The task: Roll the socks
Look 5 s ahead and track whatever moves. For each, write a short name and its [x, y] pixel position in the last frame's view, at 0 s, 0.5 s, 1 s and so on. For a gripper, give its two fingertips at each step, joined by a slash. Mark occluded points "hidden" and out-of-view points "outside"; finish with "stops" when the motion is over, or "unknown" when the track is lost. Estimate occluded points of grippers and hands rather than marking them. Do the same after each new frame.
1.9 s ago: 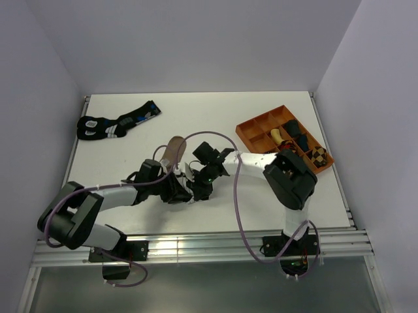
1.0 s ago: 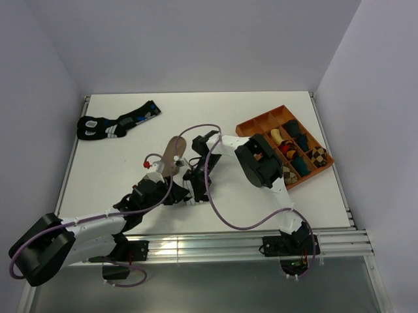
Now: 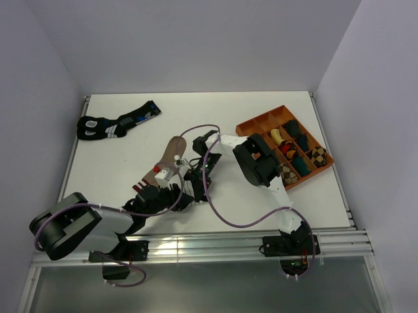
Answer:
white sock with black stripes: [193, 193] [193, 192] [194, 192] [195, 192] [198, 196] [199, 199] [198, 199] [196, 199] stops
robot's left gripper: [188, 196]/[193, 197] [191, 198]/[194, 199] [193, 198]/[193, 198] [194, 199]/[194, 199] [196, 204]/[196, 204] [199, 208]/[199, 208] [198, 209]/[198, 208] [196, 208]/[197, 208] [189, 202]/[191, 201] [177, 193]/[180, 190] [175, 193]/[179, 192]
robot's right gripper: [196, 201]/[196, 201] [197, 201]/[197, 201] [197, 199]/[198, 197] [205, 186]/[206, 182] [214, 197]/[214, 189] [204, 205]/[203, 196] [204, 214]/[202, 206] [201, 210]/[201, 209] [196, 208]/[196, 206] [194, 204]/[193, 203] [195, 206]/[195, 205]

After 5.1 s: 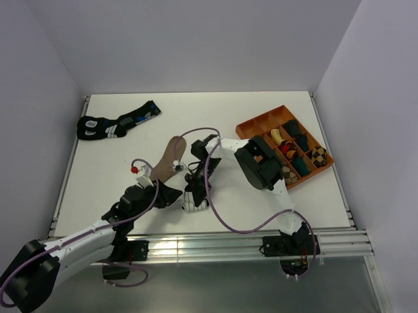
robot's left gripper: [177, 192]/[181, 191] [185, 194]/[189, 194] [187, 197]/[192, 199] [189, 198]/[193, 199] [190, 198]/[194, 199] [189, 198]/[194, 199] [188, 199]/[193, 200] [191, 199]/[191, 199] [192, 199]/[192, 199] [194, 200]/[195, 200] [190, 202]/[191, 201]
robot's right gripper: [196, 206]/[196, 206] [195, 206]/[195, 205] [195, 205]/[195, 205] [195, 205]/[195, 205] [195, 205]/[195, 204] [195, 202]/[195, 202] [196, 202]/[196, 201] [196, 201]/[196, 201] [197, 197]/[198, 194] [201, 189]/[202, 183] [211, 195]/[211, 188]

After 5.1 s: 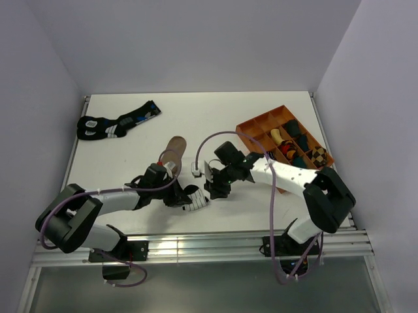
robot's left gripper: [190, 202]/[191, 202] [192, 203]/[192, 203] [192, 203]/[192, 203] [192, 203]/[192, 202] [186, 202]/[188, 201] [180, 201]/[185, 198] [177, 198]/[184, 194] [179, 201]/[187, 198] [179, 200]/[186, 198] [184, 198]/[185, 197] [186, 197]/[187, 197]
robot's right gripper: [211, 198]/[210, 191] [202, 210]/[200, 201] [199, 209]/[198, 201] [196, 207]/[196, 203] [194, 206]/[193, 203] [193, 204]/[193, 202] [192, 204]/[192, 202] [192, 203]/[192, 202] [192, 203]/[192, 202] [192, 203]/[192, 202] [195, 202]/[196, 198]

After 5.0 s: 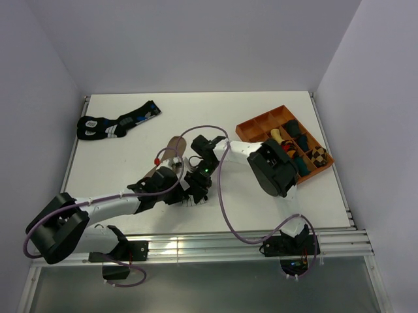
white sock with black stripes: [193, 198] [194, 198] [195, 198] [195, 199] [194, 199] [191, 198] [188, 196] [185, 194] [185, 194] [187, 193] [189, 192]
robot's left gripper: [186, 197]/[187, 197] [187, 197]/[188, 197] [187, 198]/[188, 197] [188, 198]/[189, 197] [189, 198]/[190, 197] [184, 197]/[189, 195] [177, 194]/[186, 190] [171, 196]/[182, 191] [172, 193]/[183, 189] [175, 195]/[185, 191] [178, 194]/[186, 190]
robot's right gripper: [196, 202]/[197, 198] [202, 194]/[203, 187] [204, 201]/[204, 193] [201, 205]/[200, 196] [200, 204]/[199, 197] [198, 201]/[198, 197] [192, 198]/[192, 196] [190, 194]/[190, 192] [191, 194]/[191, 192] [193, 194]/[193, 192] [194, 193]/[195, 191]

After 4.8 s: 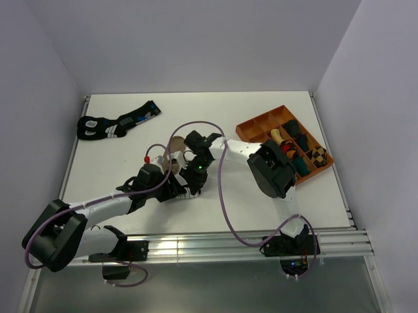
white sock with black stripes: [188, 192] [192, 191] [196, 191] [199, 190] stops
robot's left gripper: [177, 194]/[185, 191] [183, 191]/[187, 189] [188, 191]/[192, 189] [191, 190]/[195, 189] [193, 190]/[196, 189] [194, 190]/[197, 188] [195, 190]/[198, 188] [195, 189]/[199, 188] [194, 189]/[198, 187] [190, 189]/[195, 186] [182, 184]/[188, 182]
robot's right gripper: [193, 194]/[194, 191] [196, 194]/[197, 192] [201, 195]/[202, 190] [205, 188]/[209, 180] [202, 188]/[207, 181] [202, 191]/[207, 184] [202, 191]/[205, 188] stops

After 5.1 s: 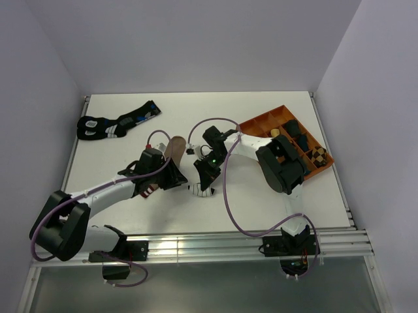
white sock with black stripes: [201, 190] [204, 188] [205, 178] [230, 144] [254, 132] [261, 135] [263, 137] [263, 139] [261, 145] stops
robot's right gripper: [203, 189]/[203, 189] [205, 187]/[206, 186] [206, 177]/[207, 177] [223, 144]/[223, 144] [260, 131]/[261, 130] [264, 135]/[265, 135] [266, 138]/[266, 138] [265, 140]/[266, 139] [264, 146]/[264, 146] [264, 147]/[264, 146] [262, 149]/[268, 144]

